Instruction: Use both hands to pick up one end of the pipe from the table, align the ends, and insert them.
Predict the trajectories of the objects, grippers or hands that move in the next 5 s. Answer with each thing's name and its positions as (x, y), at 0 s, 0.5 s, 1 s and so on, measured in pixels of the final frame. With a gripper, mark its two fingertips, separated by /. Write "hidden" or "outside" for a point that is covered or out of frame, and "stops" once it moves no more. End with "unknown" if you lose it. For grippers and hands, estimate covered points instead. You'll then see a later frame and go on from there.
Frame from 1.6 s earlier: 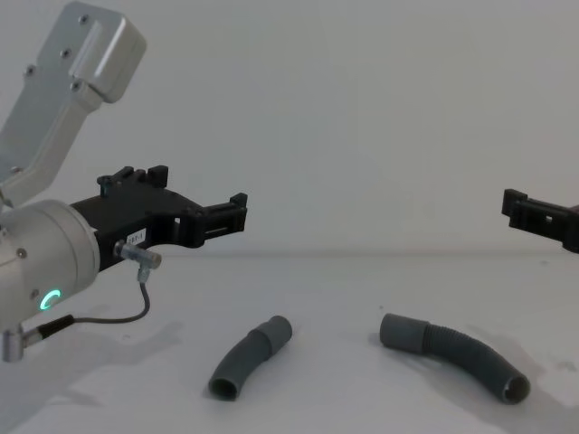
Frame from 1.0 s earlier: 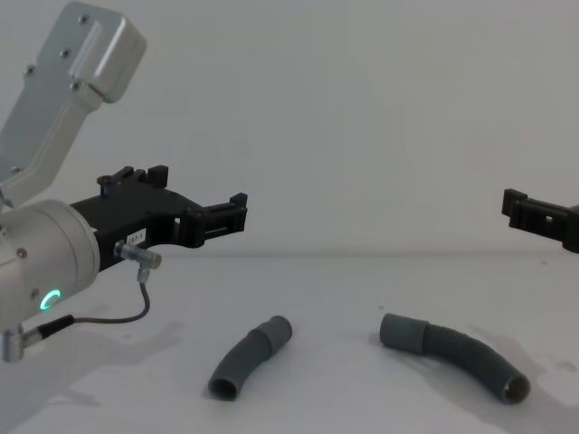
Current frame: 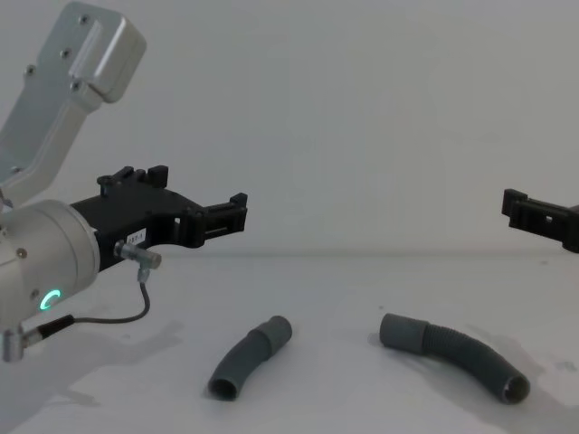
robot's left gripper: (166, 176)/(242, 204) (169, 172)/(244, 200) (196, 187)/(268, 213) (218, 240)/(292, 261) (217, 303)/(293, 327) (212, 327)/(287, 352) (208, 338)/(282, 363) (213, 340)/(288, 363) (217, 346)/(292, 368) (223, 354)/(294, 375) (228, 359)/(293, 377)
robot's right gripper: (511, 202)/outside (506, 199)/outside (464, 172)/(535, 160) (435, 168)/(497, 160) (430, 212)/(489, 205) (429, 258)/(488, 244) (427, 307)/(484, 284) (424, 342)/(479, 317) (422, 353)/(476, 328) (425, 354)/(472, 332) (438, 348)/(460, 338)

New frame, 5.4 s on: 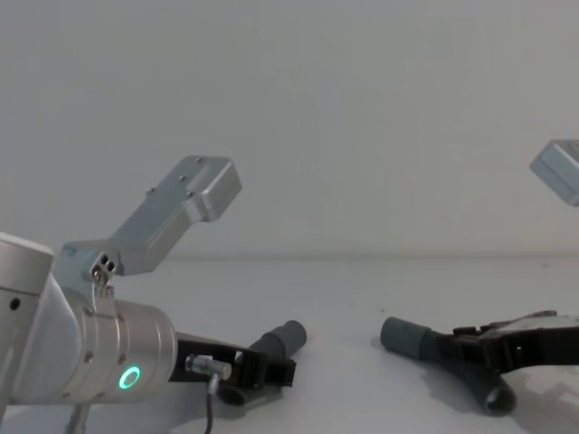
robot's left gripper: (230, 361)/(291, 378) (232, 363)/(289, 379) (224, 362)/(299, 383) (227, 363)/(295, 382) (229, 363)/(291, 381) (232, 364)/(288, 380) (236, 365)/(284, 379) (240, 366)/(280, 378) (243, 367)/(276, 376) stops

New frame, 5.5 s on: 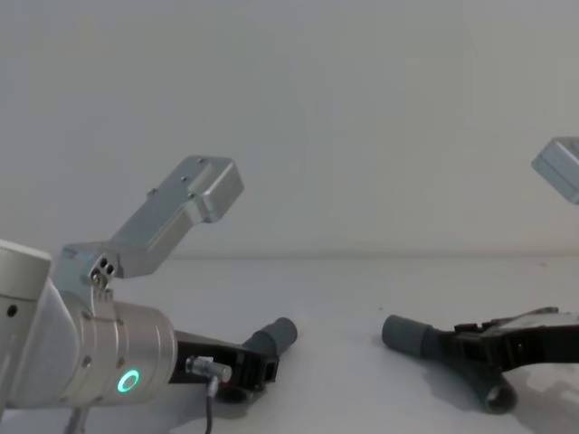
gray hose with white connector: (260, 354) (262, 315) (264, 279) (270, 257) (273, 254) stops
gray hose with wide cuff: (455, 356) (465, 353) (473, 351) (473, 351) (473, 351) (473, 351) (473, 351) (476, 350) (480, 348) (478, 348) (489, 344)
robot's left gripper: (246, 364)/(272, 371) (250, 327)/(274, 338) (256, 279)/(278, 296) (266, 251)/(283, 274) (269, 247)/(284, 273) stops
robot's right gripper: (446, 343)/(458, 336) (461, 307)/(473, 299) (484, 291)/(495, 281) (488, 307)/(511, 285) (477, 325)/(518, 284) (447, 329)/(495, 292) (442, 341)/(491, 307) (447, 361)/(495, 327) (452, 363)/(487, 338) (465, 357)/(479, 346) (473, 350)/(487, 339)

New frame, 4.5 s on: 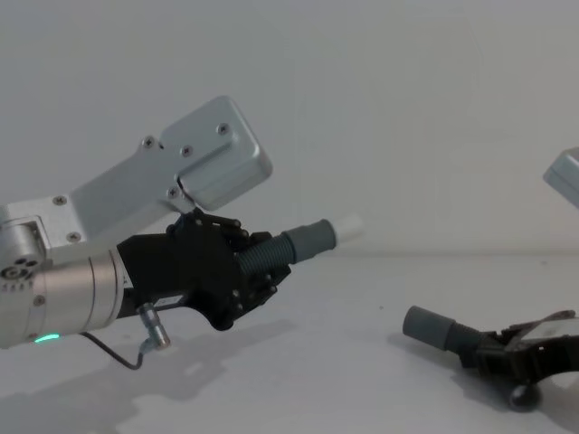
gray hose with white connector: (275, 254) (275, 254) (275, 254) (279, 252) (284, 250) (290, 247) stops
gray hose with wide cuff: (478, 348) (489, 344) (509, 309) (523, 275) (531, 240) (514, 209) (497, 194) (482, 189) (467, 188) (454, 191) (449, 195)
robot's left gripper: (270, 246)/(284, 273) (270, 246)/(284, 273) (270, 246)/(284, 273) (270, 246)/(284, 273) (279, 240)/(293, 268) (284, 238)/(298, 266) stops
robot's right gripper: (465, 357)/(479, 346) (473, 350)/(487, 339) (498, 319)/(510, 302) (521, 290)/(529, 268) (529, 258)/(531, 231) (514, 222)/(513, 192) (496, 212)/(494, 182) (481, 204)/(478, 175) (463, 204)/(460, 176) (448, 208)/(444, 181) (443, 211)/(440, 183)

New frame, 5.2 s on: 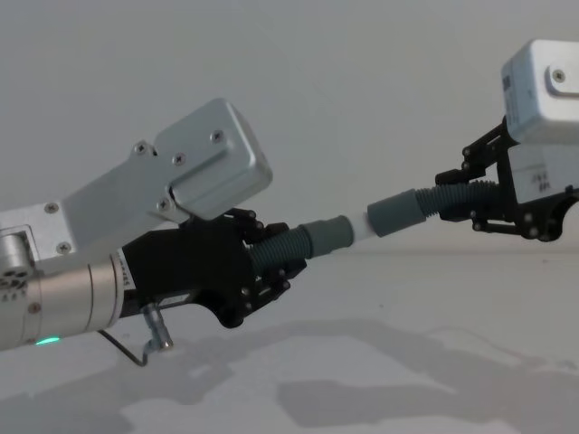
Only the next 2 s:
gray hose with wide cuff: (450, 197) (452, 203) (451, 212) (447, 220) (445, 222)
robot's right gripper: (444, 214)/(440, 186) (449, 217)/(445, 190) (442, 229)/(437, 201) (436, 235)/(430, 207) (434, 238)/(428, 210)

